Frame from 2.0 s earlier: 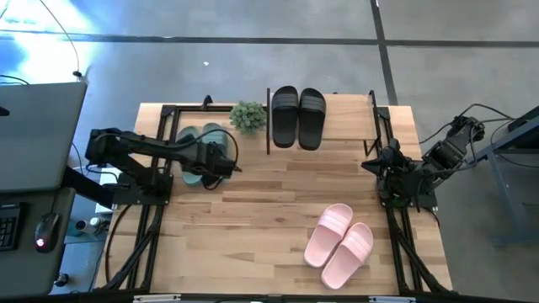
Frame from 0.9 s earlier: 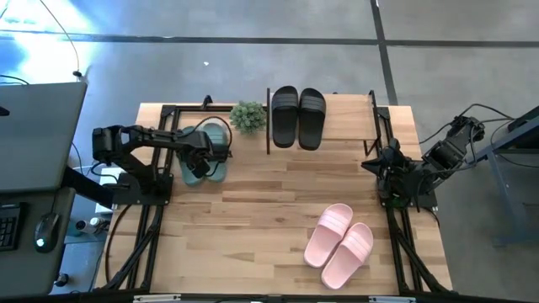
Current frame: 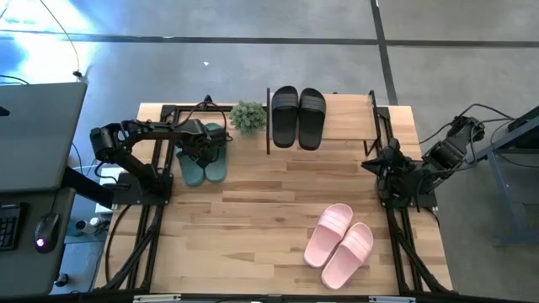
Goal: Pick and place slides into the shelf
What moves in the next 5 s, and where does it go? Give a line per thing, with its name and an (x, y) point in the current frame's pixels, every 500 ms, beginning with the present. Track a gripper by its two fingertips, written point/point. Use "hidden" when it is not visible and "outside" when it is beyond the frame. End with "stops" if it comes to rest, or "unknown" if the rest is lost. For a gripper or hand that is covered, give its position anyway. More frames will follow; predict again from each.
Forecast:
teal slide sandal: (190, 157) (190, 156) (190, 156) (188, 153) (197, 150) (222, 148) (254, 166) (274, 183) (284, 181) (285, 170) (283, 163)
robot's left gripper: (184, 148)/(189, 152) (187, 142)/(191, 148) (189, 141)/(192, 147) (190, 142)/(190, 142) (189, 141)/(189, 141) (216, 128)/(216, 128) (257, 153)/(257, 153) (279, 180)/(279, 180) (287, 171)/(287, 171) (286, 158)/(286, 158) (286, 150)/(286, 150)

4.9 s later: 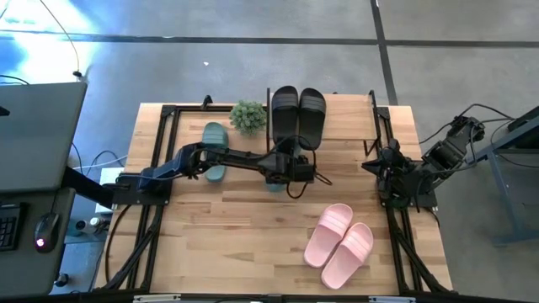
teal slide sandal: (284, 163) (281, 162) (281, 162) (282, 162) (283, 161) (284, 159) (285, 156) (286, 152) stops
robot's left gripper: (286, 150)/(286, 150) (286, 150)/(286, 150) (287, 151)/(286, 152) (288, 151)/(286, 158) (286, 157)/(284, 165) (266, 204)/(265, 211) (263, 207)/(263, 207) (263, 191)/(262, 191) (271, 189)/(271, 189) (278, 182)/(278, 182) (280, 177)/(280, 177)
robot's right gripper: (361, 167)/(361, 166) (361, 167)/(361, 166) (361, 167)/(361, 166) (361, 167)/(361, 166) (361, 167)/(361, 166) (361, 169)/(361, 168) (361, 169)/(362, 168) (361, 169)/(362, 168) (361, 168)/(362, 167) (361, 169)/(361, 168) (350, 178)/(351, 176)

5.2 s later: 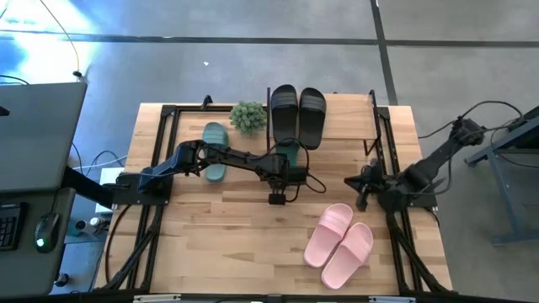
robot's left gripper: (280, 177)/(280, 177) (280, 176)/(280, 176) (279, 177)/(279, 177) (277, 179)/(277, 179) (275, 182)/(275, 182) (265, 178)/(265, 178) (252, 174)/(252, 174) (245, 168)/(245, 168) (242, 169)/(242, 169) (243, 169)/(243, 169) (247, 168)/(247, 168)
robot's right gripper: (344, 181)/(344, 180) (330, 175)/(330, 175) (317, 171)/(317, 171) (308, 171)/(308, 171) (303, 168)/(303, 168) (301, 167)/(301, 167) (300, 165)/(300, 165) (296, 163)/(296, 163) (299, 154)/(299, 154) (297, 153)/(297, 153) (300, 162)/(300, 162)

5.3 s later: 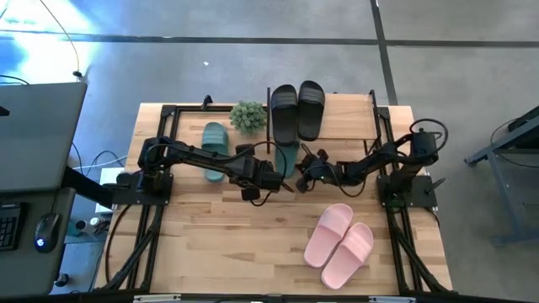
robot's left gripper: (250, 169)/(250, 169) (251, 170)/(251, 170) (250, 171)/(250, 171) (247, 167)/(247, 167) (237, 168)/(237, 168) (225, 154)/(225, 155) (213, 150)/(213, 150) (213, 144)/(215, 151) (213, 139)/(214, 148) (213, 137)/(214, 145) (209, 131)/(211, 139)
robot's right gripper: (296, 166)/(296, 166) (294, 162)/(294, 162) (295, 162)/(295, 162) (304, 165)/(304, 165) (334, 162)/(334, 162) (352, 153)/(352, 153) stops

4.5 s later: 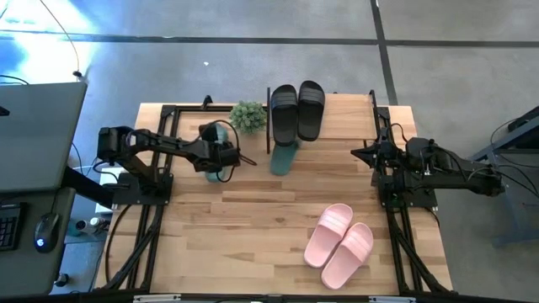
teal slide sandal: (215, 152) (215, 150) (215, 150) (219, 152) (227, 159) (253, 171) (283, 184) (295, 186) (302, 185) (305, 178) (308, 169)
robot's left gripper: (213, 137)/(214, 145) (209, 131)/(211, 139) (212, 137)/(212, 139) (212, 140)/(212, 140) (219, 138)/(219, 138) (250, 149)/(250, 149) (290, 169)/(290, 169) (308, 177)/(308, 177) (306, 174)/(306, 174) (310, 162)/(310, 162) (317, 158)/(317, 158)

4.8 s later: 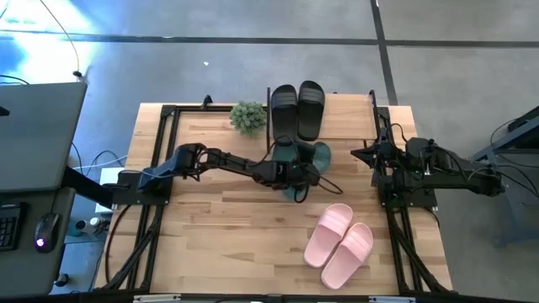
robot's left gripper: (313, 159)/(313, 159) (315, 153)/(315, 153) (313, 147)/(313, 148) (313, 146)/(312, 148) (315, 147)/(312, 153) (316, 150)/(313, 158) (288, 156)/(287, 167) (264, 158)/(266, 170) (252, 156)/(254, 167) (251, 162)/(253, 173) (255, 166)/(256, 177)
robot's right gripper: (350, 152)/(350, 152) (349, 153)/(349, 153) (349, 153)/(349, 153) (349, 153)/(349, 153) (349, 153)/(349, 153) (349, 153)/(349, 153) (349, 154)/(349, 154) (339, 152)/(339, 152) (336, 165)/(336, 165) (329, 167)/(329, 167) (323, 167)/(323, 167)

